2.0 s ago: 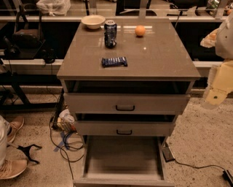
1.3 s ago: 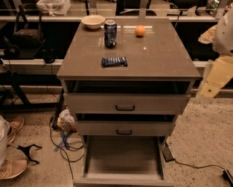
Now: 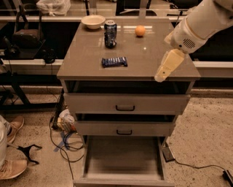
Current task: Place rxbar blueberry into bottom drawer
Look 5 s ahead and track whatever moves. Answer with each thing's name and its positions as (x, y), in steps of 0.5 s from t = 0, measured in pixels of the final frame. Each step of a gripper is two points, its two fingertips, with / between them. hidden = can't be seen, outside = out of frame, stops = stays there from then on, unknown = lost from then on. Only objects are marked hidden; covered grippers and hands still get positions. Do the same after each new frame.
blue rxbar snack bar: (114, 62) (114, 62) (114, 62) (114, 62) (114, 62) (114, 62) (114, 62) (115, 61) (116, 59) (119, 58) (124, 61)
robot gripper: (158, 80)/(159, 72) (143, 77)/(145, 68) (129, 73)/(131, 65) (118, 73)/(120, 65) (112, 72)/(114, 64) (110, 72)/(112, 63) (108, 71)/(111, 62) (109, 68)/(111, 61) (113, 61)/(113, 57) (118, 58)/(116, 54) (123, 60)/(121, 57)

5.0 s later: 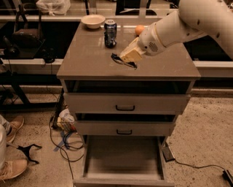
blue rxbar snack bar: (124, 61) (126, 63) (127, 73) (128, 99) (129, 116) (125, 131) (121, 145) (119, 149) (117, 153) stops
robot gripper: (123, 60)/(121, 57) (125, 63)/(122, 59) (126, 73)/(123, 69) (127, 99)/(124, 95) (127, 116)/(125, 112) (125, 131)/(122, 127) (121, 145)/(118, 141) (119, 149)/(116, 145) (117, 153)/(115, 149) stops

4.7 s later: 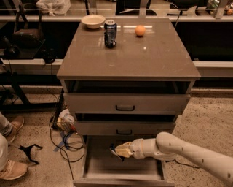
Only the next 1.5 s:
blue rxbar snack bar: (117, 153) (115, 154) (113, 158) (111, 162)
robot gripper: (118, 153)/(115, 149) (115, 154)/(114, 150) (113, 156)/(115, 151) (110, 159)/(117, 151)

